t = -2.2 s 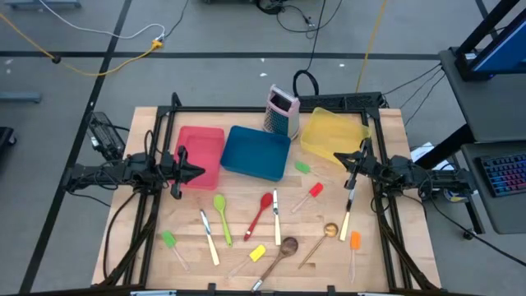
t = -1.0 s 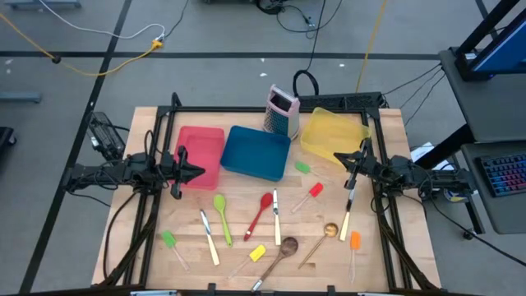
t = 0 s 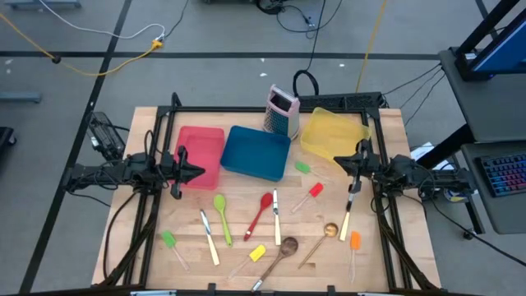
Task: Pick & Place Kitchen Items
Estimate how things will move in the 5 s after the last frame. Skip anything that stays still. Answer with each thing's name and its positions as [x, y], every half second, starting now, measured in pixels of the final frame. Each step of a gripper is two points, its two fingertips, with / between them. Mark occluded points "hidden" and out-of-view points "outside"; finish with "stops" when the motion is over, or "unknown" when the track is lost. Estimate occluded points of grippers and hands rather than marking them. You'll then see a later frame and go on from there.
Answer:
robot's left gripper: [205, 170]/[205, 172] [203, 168]/[203, 169] [200, 162]/[200, 163] [200, 165]/[199, 166] [221, 173]/[220, 174] [237, 189]/[237, 191] [234, 214]/[234, 215] [224, 221]/[225, 222] [222, 207]/[222, 207] [207, 206]/[208, 207] [210, 207]/[215, 210]
robot's right gripper: [334, 159]/[334, 159] [344, 158]/[344, 158] [332, 182]/[329, 174] [306, 205]/[304, 197] [289, 206]/[288, 198] [288, 206]/[287, 198] [285, 194]/[285, 186] stops

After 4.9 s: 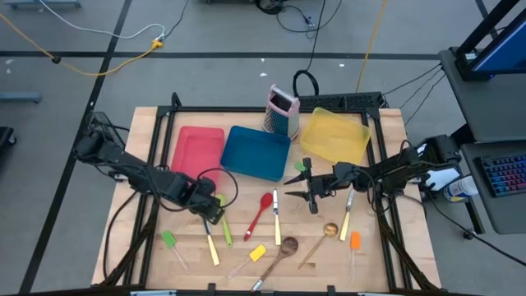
green spoon: [223, 217] [223, 217] [224, 219] [224, 219] [234, 211] [207, 177] [194, 160] [189, 151] stops
robot's left gripper: [206, 208]/[210, 210] [214, 210]/[222, 211] [221, 218]/[228, 218] [219, 215]/[220, 215] [237, 210]/[237, 210] [206, 175]/[206, 176] [193, 150]/[194, 150] [188, 154]/[189, 154] [188, 155]/[192, 156] [188, 158]/[191, 159] [233, 162]/[236, 164]

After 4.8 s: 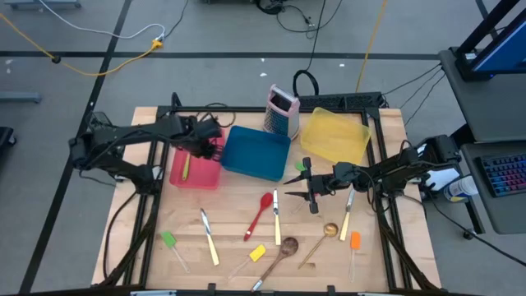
red spoon: [259, 215] [259, 215] [259, 215] [259, 215] [259, 215] [258, 213] [255, 208] [237, 183] [204, 145] [197, 154] [197, 157]
robot's left gripper: [208, 155]/[211, 156] [258, 189]/[260, 193] [271, 209]/[272, 213] [266, 213]/[268, 217] [257, 202]/[261, 210] [256, 206]/[261, 213] [257, 207]/[257, 208] [237, 175]/[237, 175] [206, 141]/[207, 141] [198, 149]/[198, 149] [195, 155]/[196, 156]

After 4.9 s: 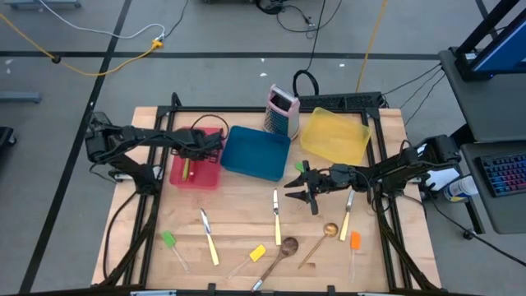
dark wooden spoon: [278, 261] [278, 261] [278, 261] [278, 261] [278, 261] [278, 261] [278, 261] [277, 258] [276, 244] [275, 231] [272, 215]
robot's left gripper: [196, 154]/[197, 154] [199, 154]/[202, 155] [199, 155]/[203, 157] [205, 154]/[209, 156] [227, 167]/[229, 172] [229, 167]/[231, 171] [228, 166]/[231, 171] [228, 166]/[231, 171] [228, 167]/[230, 171] [241, 179]/[242, 183] [256, 195]/[257, 200]
robot's right gripper: [285, 194]/[284, 187] [285, 194]/[284, 187] [285, 194]/[284, 187] [286, 199]/[285, 192] [292, 213]/[289, 205] [286, 249]/[281, 238] [277, 251]/[273, 241] [278, 265]/[273, 257] [280, 255]/[279, 253] [279, 249]/[278, 247] [269, 206]/[269, 204]

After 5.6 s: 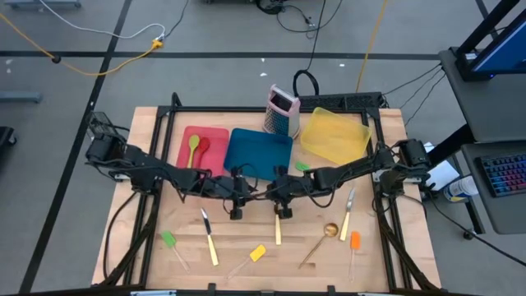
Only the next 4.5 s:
dark wooden spoon: [267, 192] [266, 191] [265, 190] [257, 188] [241, 180] [209, 155] stops
robot's left gripper: [258, 192]/[257, 199] [257, 187]/[258, 196] [259, 190]/[259, 192] [255, 194]/[256, 196] [240, 184]/[240, 186] [204, 155]/[206, 156] [208, 159]/[209, 159] [208, 163]/[210, 163] [207, 162]/[212, 163] [216, 157]/[218, 159]
robot's right gripper: [265, 196]/[265, 194] [264, 193]/[263, 191] [263, 193]/[263, 191] [263, 200]/[263, 192] [268, 218]/[268, 211] [264, 232]/[263, 224] [264, 230]/[263, 223] [264, 229]/[263, 222] [266, 229]/[265, 222] [292, 222]/[291, 216]

